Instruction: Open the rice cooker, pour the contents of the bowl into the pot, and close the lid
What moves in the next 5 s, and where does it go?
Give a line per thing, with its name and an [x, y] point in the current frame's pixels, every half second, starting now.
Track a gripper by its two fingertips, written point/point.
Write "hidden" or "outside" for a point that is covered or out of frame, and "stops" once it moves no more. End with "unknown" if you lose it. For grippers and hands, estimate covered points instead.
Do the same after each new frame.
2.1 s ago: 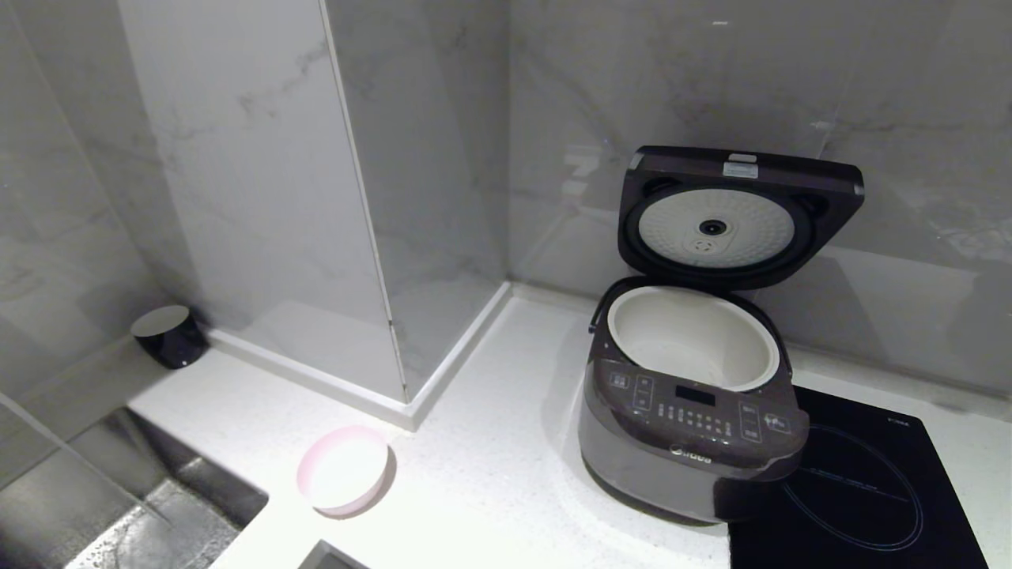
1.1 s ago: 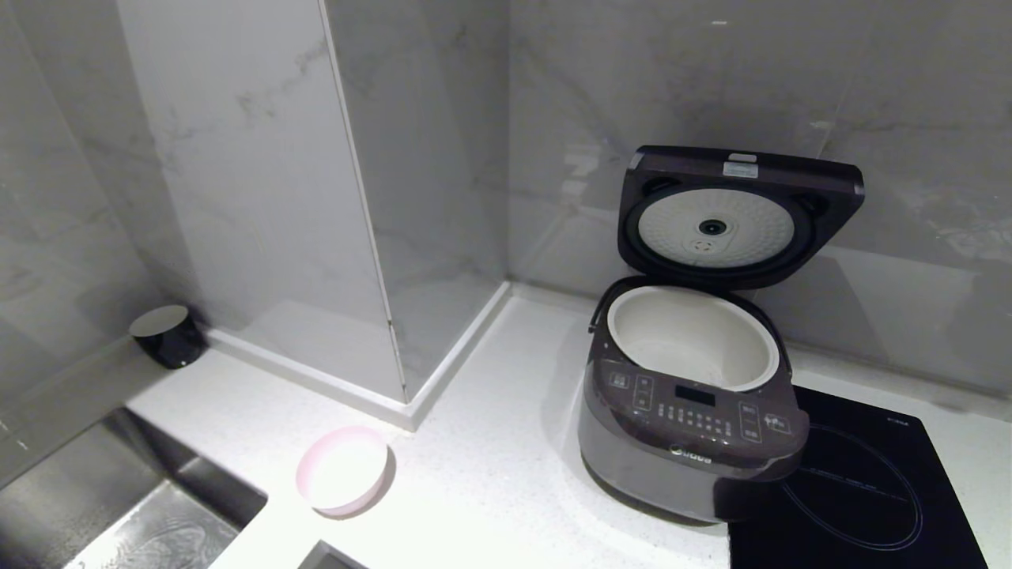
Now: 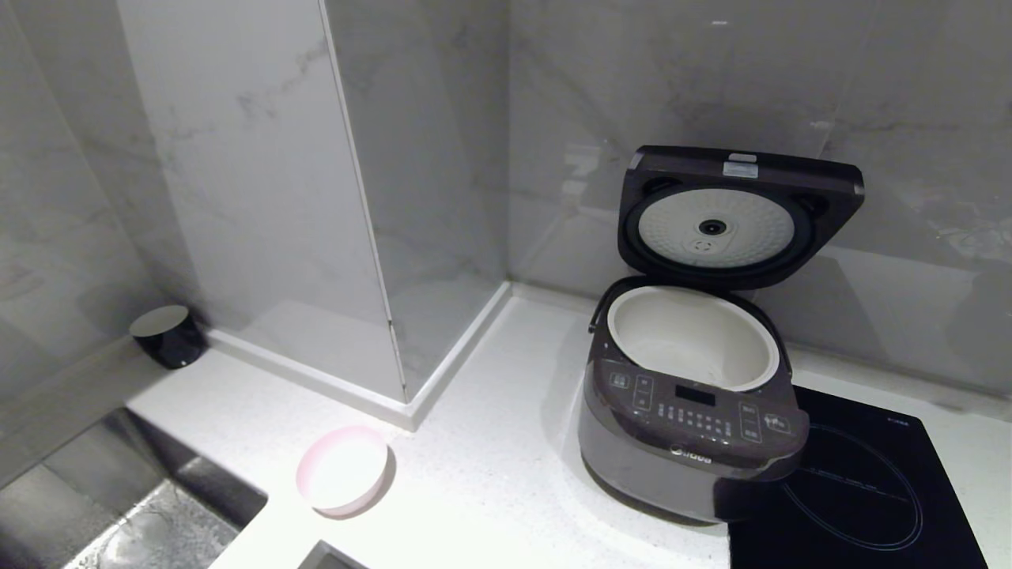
pink bowl: [345, 471] [345, 471] [345, 471] [345, 471] [345, 471] [345, 471] [345, 471] [353, 453] [354, 424] [444, 413] [535, 403]
left gripper: outside outside outside outside outside [46, 452]/[95, 451] [183, 458]/[258, 462] [166, 458]/[245, 466] stops

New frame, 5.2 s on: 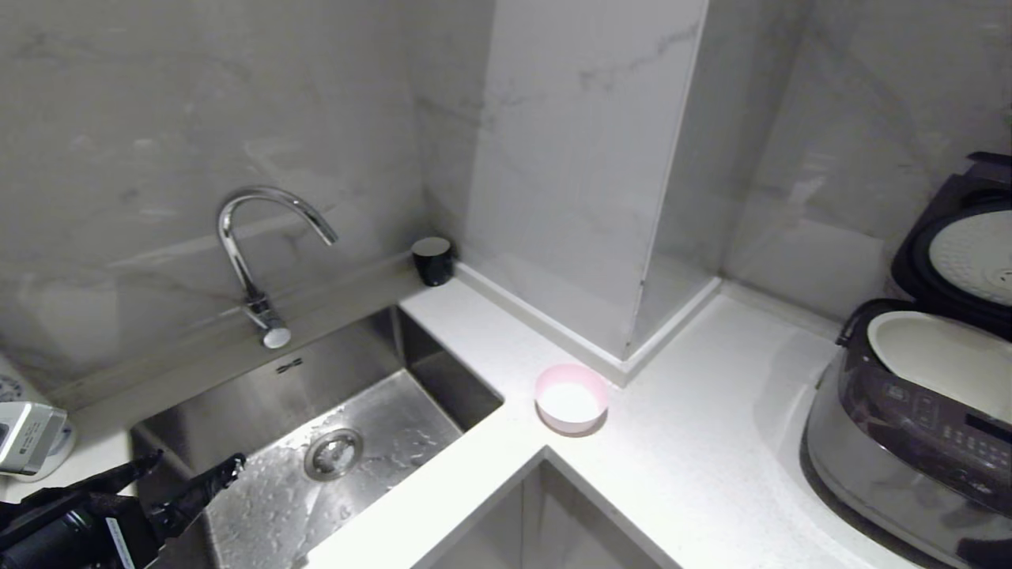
pink bowl: [571, 398] [592, 399] stops
chrome faucet handle: [272, 332] [299, 326] [308, 324] stops
left gripper: [163, 452]/[242, 460] [156, 448]/[238, 450] [161, 410]/[236, 401] [178, 368]/[247, 359] [212, 344]/[276, 334] [251, 324]/[309, 313] [275, 311]/[329, 300] [278, 309]/[329, 299] [282, 309]/[324, 300] [286, 309]/[312, 303] [290, 310]/[303, 305]

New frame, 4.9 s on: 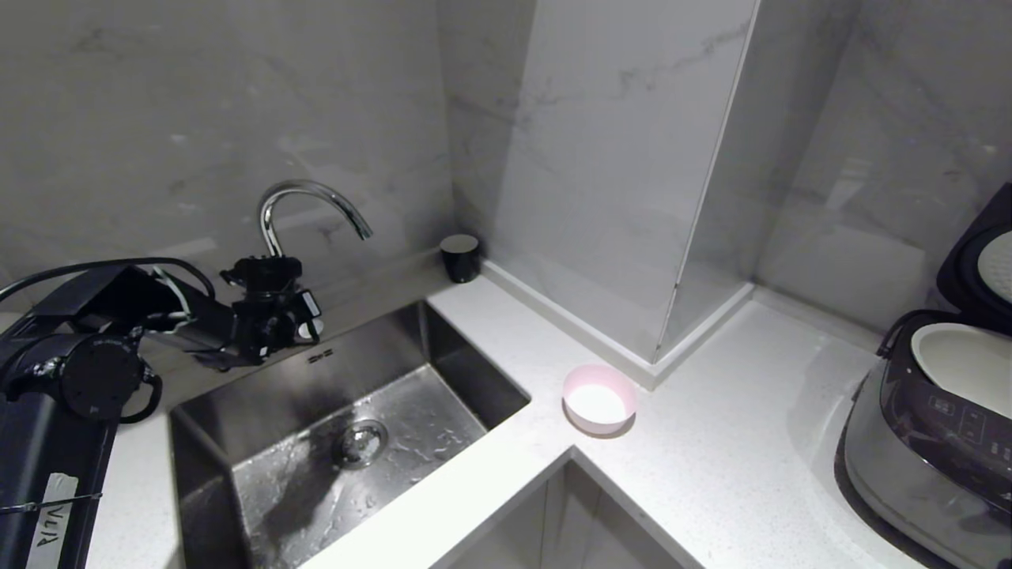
left gripper: [289, 310]/[304, 305] [293, 310]/[302, 307] [296, 310]/[305, 307] [300, 311]/[310, 308] [294, 311]/[308, 307] [291, 333]/[336, 326] [359, 348]/[421, 356] [459, 337]/[517, 350] [528, 348]/[584, 362] [548, 367]/[597, 383] [560, 382]/[608, 398]

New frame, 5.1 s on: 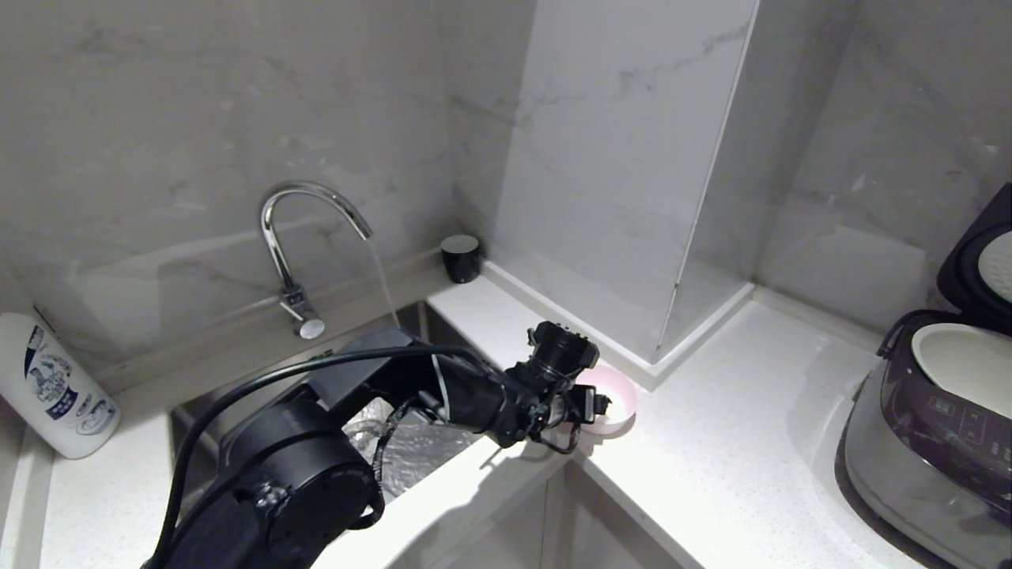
pink bowl: [599, 400] [600, 401] [610, 413] [583, 416] [508, 398] [446, 383] [399, 361] [398, 346] [400, 341] [395, 342] [389, 342]
left gripper: [563, 386]/[610, 401] [572, 397]/[593, 406] [579, 403]/[588, 408] [553, 405]/[563, 410] [478, 395]/[488, 398] [415, 383]/[425, 384] [372, 361]/[382, 363] [372, 348]/[382, 349] [375, 343]/[384, 345] [370, 344]/[379, 345] [364, 343]/[374, 345]

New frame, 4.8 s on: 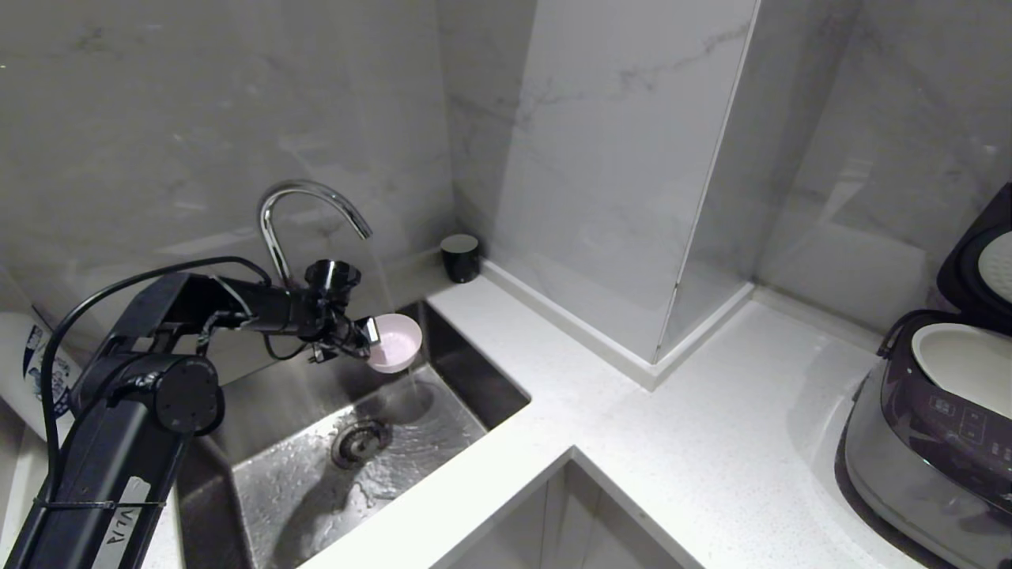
pink bowl: [391, 343] [387, 340] [383, 337] [385, 334] [380, 335] [381, 333] [381, 333] [382, 335] [385, 343] [390, 352] [419, 355]
left gripper: [365, 345]/[375, 346] [363, 342]/[373, 343] [361, 339]/[370, 340] [363, 335]/[373, 337] [358, 338]/[367, 340] [359, 337]/[368, 338] [359, 337]/[368, 338] [359, 338]/[369, 340] [362, 344]/[371, 346] [365, 352]/[374, 354] [391, 355]/[401, 357]

